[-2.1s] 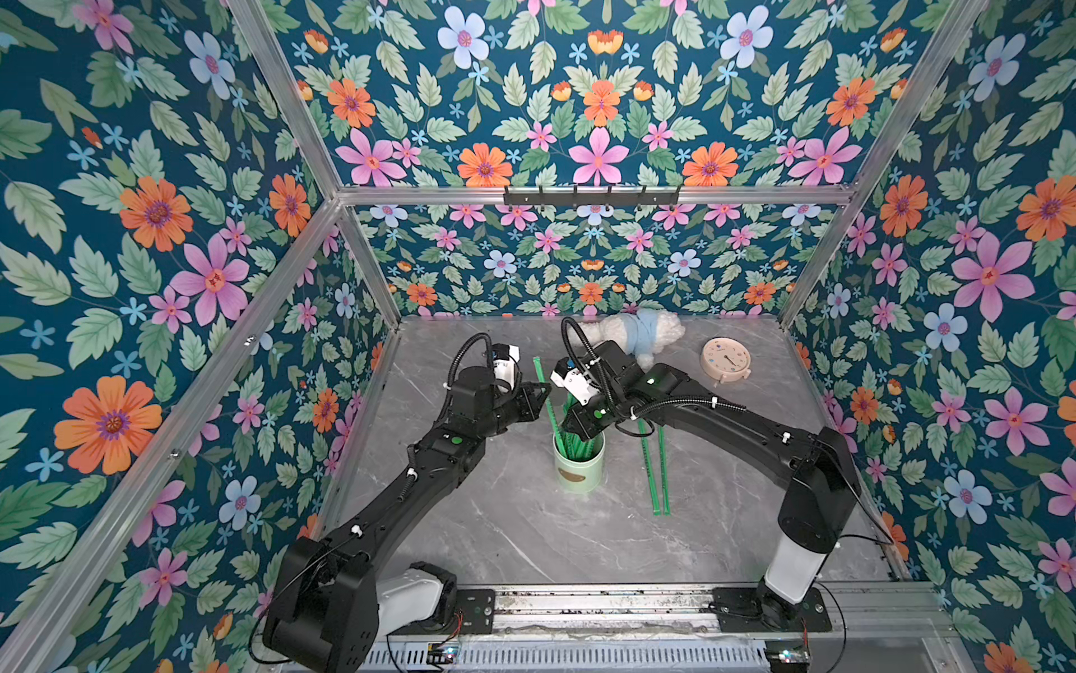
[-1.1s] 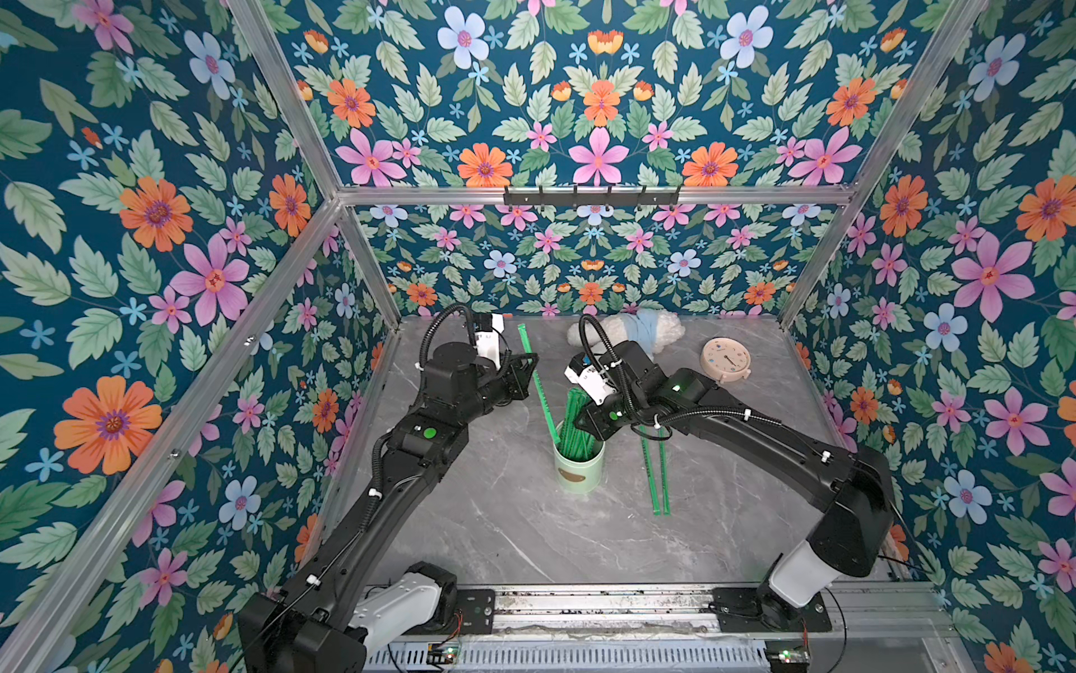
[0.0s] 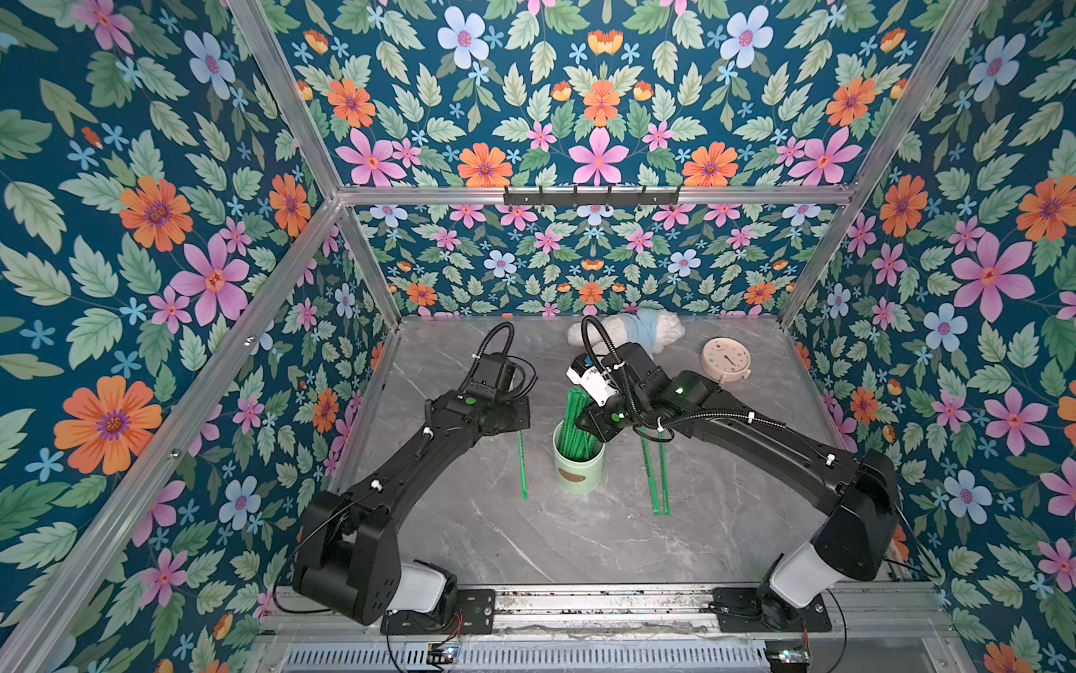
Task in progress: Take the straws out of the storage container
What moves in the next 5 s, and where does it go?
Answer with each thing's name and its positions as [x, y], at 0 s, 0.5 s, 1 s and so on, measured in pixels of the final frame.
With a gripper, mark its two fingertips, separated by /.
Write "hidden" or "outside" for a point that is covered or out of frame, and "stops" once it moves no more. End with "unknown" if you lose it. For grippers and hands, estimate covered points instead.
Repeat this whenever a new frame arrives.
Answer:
green straw: [521, 448] [524, 462] [519, 469] stops
green straw: [582, 437] [582, 437] [582, 437] [582, 437] [584, 436] [591, 432] [612, 412] [670, 412] [698, 459] [697, 466] [688, 463]
robot's left gripper: [520, 416]/[521, 416] [523, 433]/[525, 433] [520, 444]/[525, 443] [517, 439]/[526, 438] [512, 404]/[523, 403] [504, 377]/[516, 376] [500, 346]/[513, 345] stops
robot's right gripper: [577, 424]/[582, 420] [578, 427]/[583, 423] [579, 428]/[584, 425] [579, 429]/[584, 425] [580, 419]/[580, 419] [585, 407]/[585, 407] [609, 388]/[609, 388] [678, 391]/[678, 391] [695, 421]/[695, 421] [691, 429]/[691, 429] [684, 429]/[684, 429]

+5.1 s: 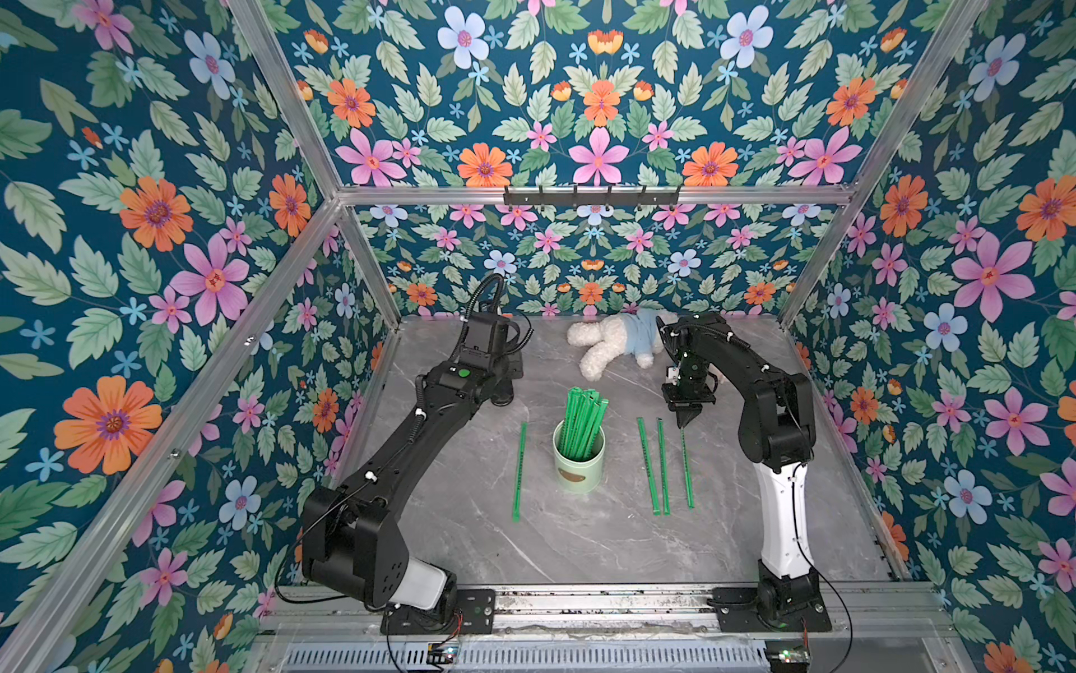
pale green cup: [578, 459] [578, 459] [578, 459] [578, 459] [578, 459] [581, 458] [588, 454] [595, 449] stops
robot's left gripper: [497, 354]/[512, 352] [497, 354]/[512, 353] [498, 354]/[513, 353] [514, 362]/[529, 361] [532, 425]/[541, 424] [546, 467]/[554, 466] [559, 461]/[567, 460] [564, 457]/[571, 456] [565, 451]/[571, 450] [554, 430]/[561, 429] [542, 420]/[550, 419]
robot's right gripper: [681, 427]/[682, 427] [676, 431]/[682, 431] [679, 429]/[686, 429] [657, 423]/[665, 422] [622, 421]/[629, 420] [607, 419]/[614, 418] [602, 419]/[608, 417] [595, 411]/[602, 409] stops

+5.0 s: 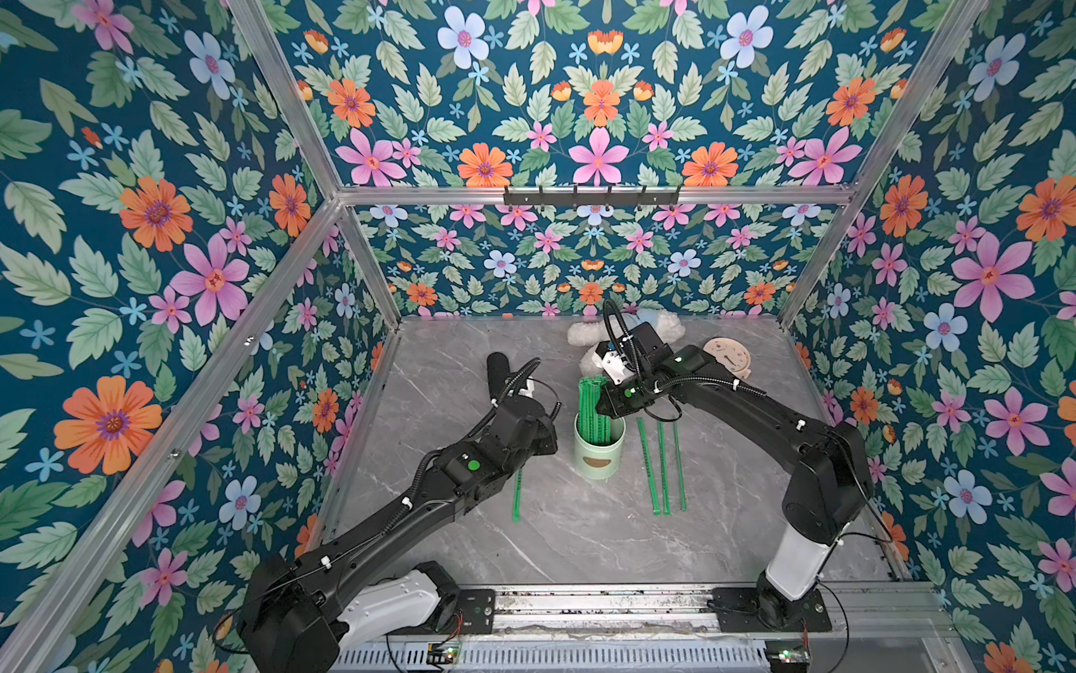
green straw: [600, 421] [602, 419] [607, 414] [613, 401] [624, 386] [653, 381] [693, 419] [706, 459] [702, 461] stops
robot's left gripper: [542, 420]/[550, 419] [536, 411]/[545, 410] [528, 395]/[537, 394] [502, 347]/[511, 345] [494, 344]/[501, 342] [487, 351]/[494, 350] stops
robot's right gripper: [598, 409]/[601, 408] [605, 410]/[605, 410] [613, 403]/[613, 403] [617, 394]/[617, 394] [627, 372]/[627, 372] [664, 361]/[664, 361] [695, 397]/[695, 397] [705, 425]/[705, 425] [696, 433]/[696, 433] stops

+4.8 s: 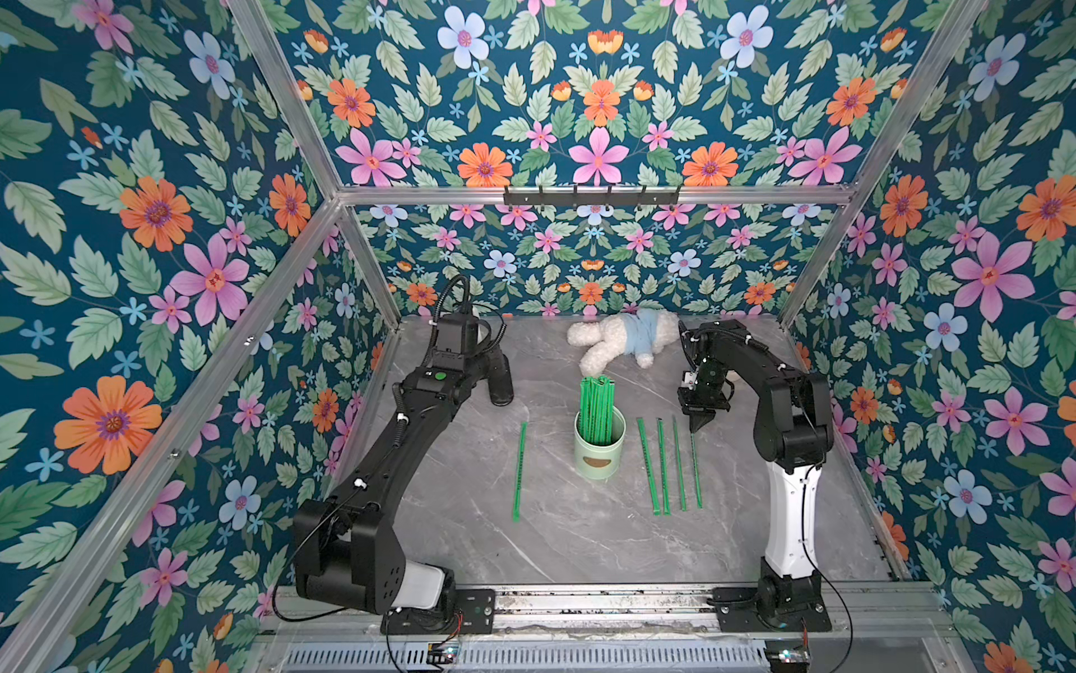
robot's left gripper: [489, 352]/[493, 351] [490, 352]/[494, 351] [490, 352]/[494, 352] [495, 353]/[496, 353] [505, 352]/[506, 352] [507, 352]/[508, 352] [507, 352]/[508, 352] [508, 352]/[508, 352] [508, 353]/[509, 353] [525, 356]/[526, 356] [537, 383]/[538, 383]
robot's right gripper: [693, 432]/[693, 432] [693, 435]/[693, 435] [691, 433]/[694, 433] [670, 410]/[674, 411] [629, 393]/[635, 392] [614, 395]/[619, 395] [609, 401]/[615, 400] [605, 400]/[612, 400] [605, 399]/[607, 399] [613, 400]/[614, 400] [624, 396]/[624, 396]

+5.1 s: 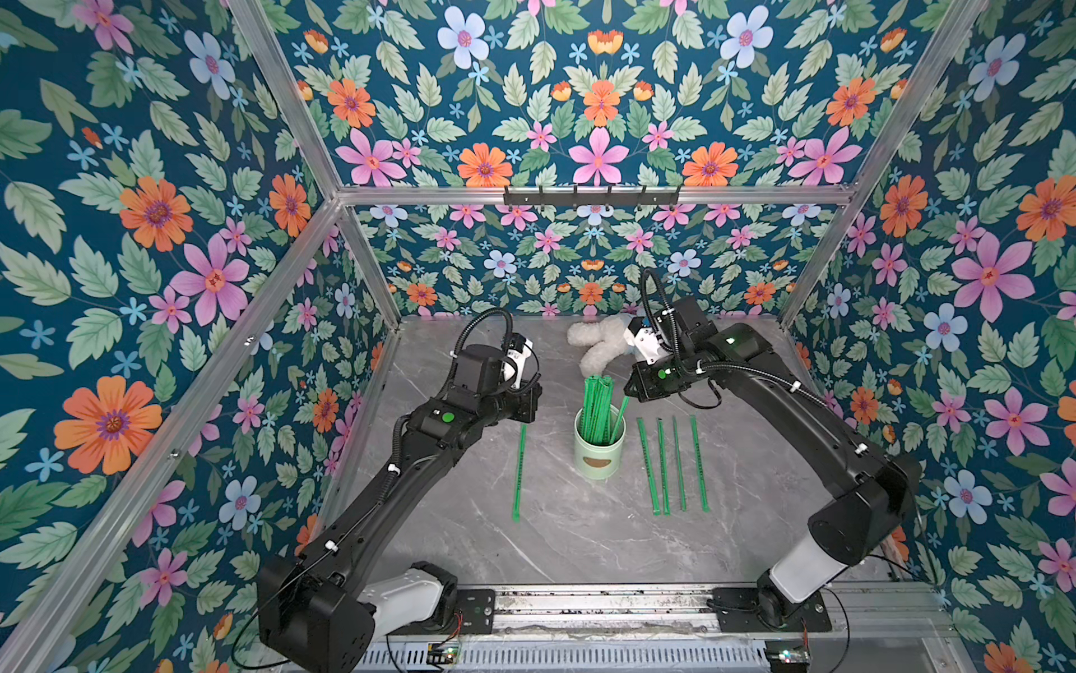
green straw: [617, 422] [635, 400] [683, 426] [731, 451] [733, 465] [726, 465] [722, 462] stops
robot's left gripper: [540, 389]/[541, 389] [548, 405]/[548, 405] [553, 410]/[553, 410] stops
robot's right gripper: [626, 391]/[627, 391] [649, 368]/[649, 368] [697, 375]/[697, 375] [732, 416]/[732, 416] [726, 427]/[726, 427] [716, 429]/[716, 429] [712, 427]/[712, 427] [711, 426]/[714, 426] [712, 423]/[716, 422] [698, 395]/[704, 395] [636, 408]/[643, 406]

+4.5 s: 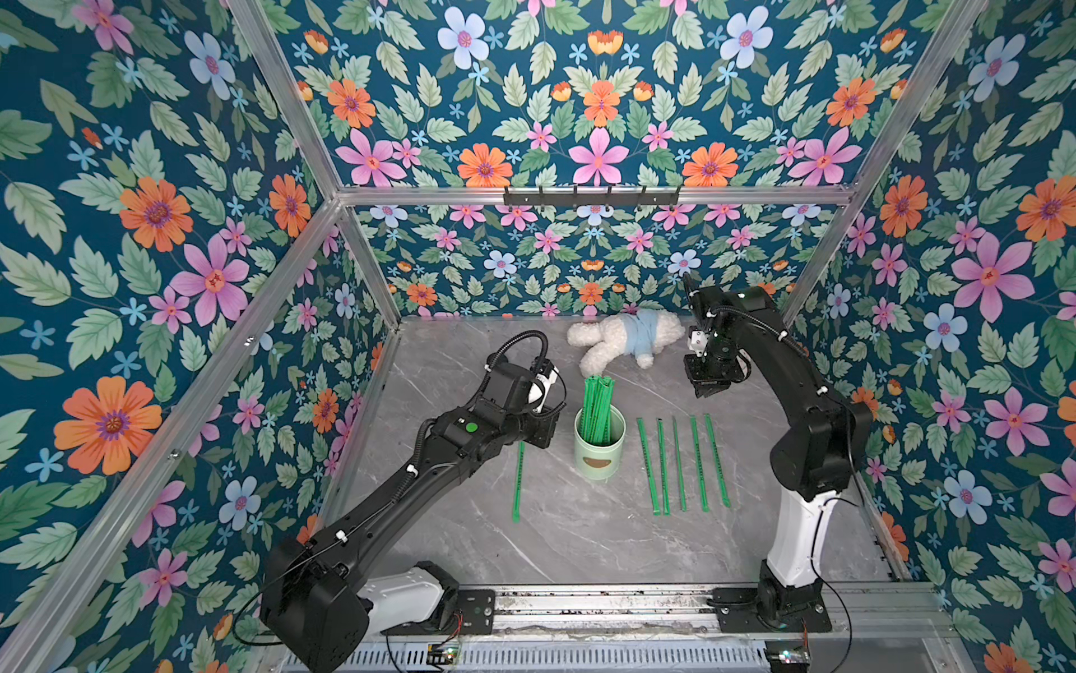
green straw: [599, 417] [599, 417] [599, 417] [599, 417] [599, 417] [599, 417] [599, 419] [602, 421] [611, 415] [630, 400] [705, 397]
robot's right gripper: [698, 395]/[704, 395] [636, 408]/[643, 406] [601, 404]/[608, 403] [596, 405]/[603, 404] [599, 405]/[600, 405] [599, 402]/[600, 402] [600, 407]/[603, 406] [601, 407]/[601, 407] [611, 396]/[611, 396] [640, 368]/[640, 368] [716, 364]/[716, 364]

